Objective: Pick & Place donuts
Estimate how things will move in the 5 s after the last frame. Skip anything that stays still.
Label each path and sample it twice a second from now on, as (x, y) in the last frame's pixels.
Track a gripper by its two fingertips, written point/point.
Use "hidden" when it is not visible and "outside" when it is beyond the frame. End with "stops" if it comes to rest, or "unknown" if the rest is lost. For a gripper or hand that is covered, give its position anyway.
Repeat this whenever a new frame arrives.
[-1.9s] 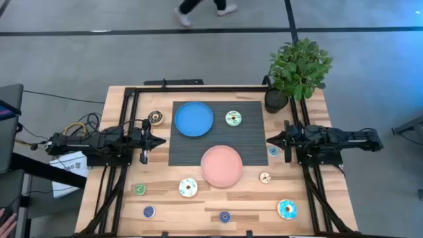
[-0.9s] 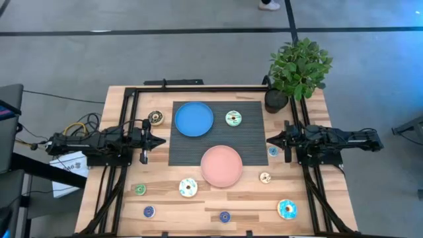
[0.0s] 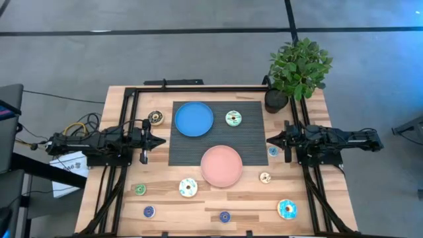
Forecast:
robot's right gripper: (266, 141)/(266, 141) (266, 141)/(266, 141) (266, 141)/(266, 141) (266, 141)/(266, 141) (266, 141)/(266, 141) (266, 135)/(266, 135) (270, 115)/(270, 115) (269, 116)/(270, 114) (270, 144)/(276, 136) (271, 155)/(279, 147) (269, 156)/(277, 148)

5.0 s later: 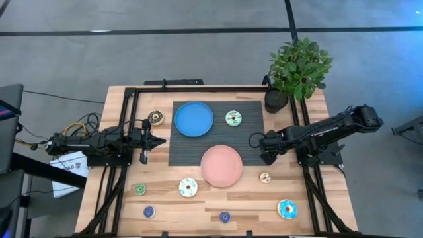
robot's right gripper: (269, 156)/(277, 148) (270, 157)/(277, 149) (269, 157)/(276, 149) (270, 155)/(275, 150) (270, 155)/(275, 150) (253, 148)/(256, 143) (222, 154)/(223, 148) (220, 158)/(222, 150) (220, 158)/(223, 149) (228, 151)/(229, 147) (240, 141)/(240, 140)

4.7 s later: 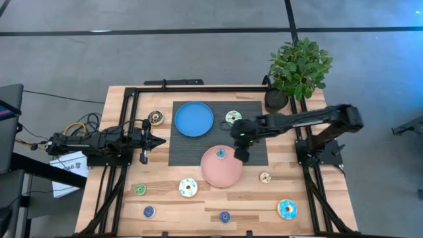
robot's left gripper: (166, 141)/(166, 141) (166, 141)/(166, 141) (166, 141)/(166, 141) (163, 121)/(163, 121) (162, 102)/(162, 103) (152, 105)/(158, 109) (152, 112)/(158, 117) (150, 108)/(157, 114) (146, 111)/(154, 117) stops
robot's right gripper: (235, 145)/(235, 145) (240, 140)/(240, 140) (240, 136)/(240, 136) stops

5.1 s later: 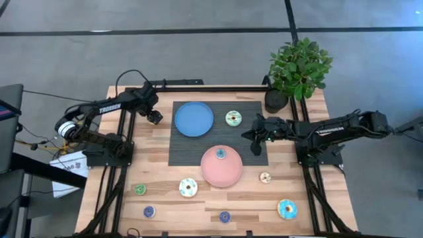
chocolate sprinkled donut: (154, 117) (155, 118) (156, 120) (157, 121) (157, 121) (157, 119) (166, 113) (181, 112) (191, 118) (200, 124) (200, 124)
robot's left gripper: (148, 111)/(155, 116) (148, 111)/(155, 117) (151, 115)/(158, 121) (152, 116)/(159, 121) (152, 117)/(158, 121) (153, 117)/(157, 120) (160, 109)/(164, 112) (185, 104)/(188, 108) (197, 117)/(200, 122) stops

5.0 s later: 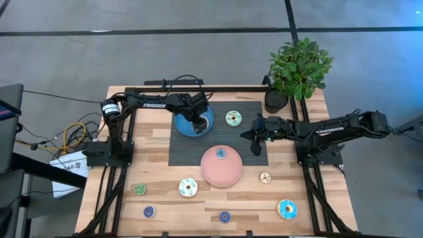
robot's left gripper: (197, 117)/(201, 124) (197, 116)/(201, 124) (193, 107)/(198, 115) (183, 118)/(185, 123) (175, 134)/(175, 134) (178, 138)/(178, 138) (177, 142)/(177, 142) stops
robot's right gripper: (240, 135)/(240, 135) (240, 135)/(240, 135) (241, 136)/(241, 135) (242, 137)/(242, 137) (242, 136)/(242, 136) (240, 137)/(240, 137) (247, 151)/(247, 151) (266, 174)/(266, 174) (269, 183)/(272, 181) (263, 184)/(273, 177) (260, 183)/(270, 176)

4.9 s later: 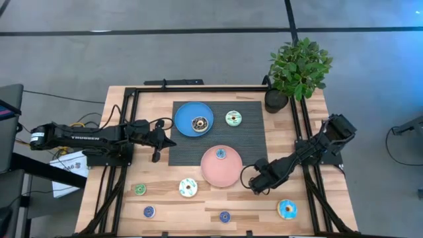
robot's left gripper: (176, 144)/(176, 144) (176, 144)/(176, 144) (176, 145)/(176, 145) (176, 145)/(176, 145) (176, 145)/(176, 145) (176, 146)/(176, 146) (176, 146)/(176, 146) (178, 144)/(178, 144) (179, 145)/(179, 145) (183, 150)/(183, 150) (179, 166)/(179, 166)
robot's right gripper: (260, 183)/(270, 176) (261, 179)/(267, 175) (258, 180)/(263, 176) (232, 164)/(237, 159) (227, 163)/(231, 157) (227, 163)/(232, 156) (227, 163)/(233, 155) (231, 154)/(232, 151) (239, 149)/(239, 149) (240, 141)/(241, 140) (241, 149)/(241, 149)

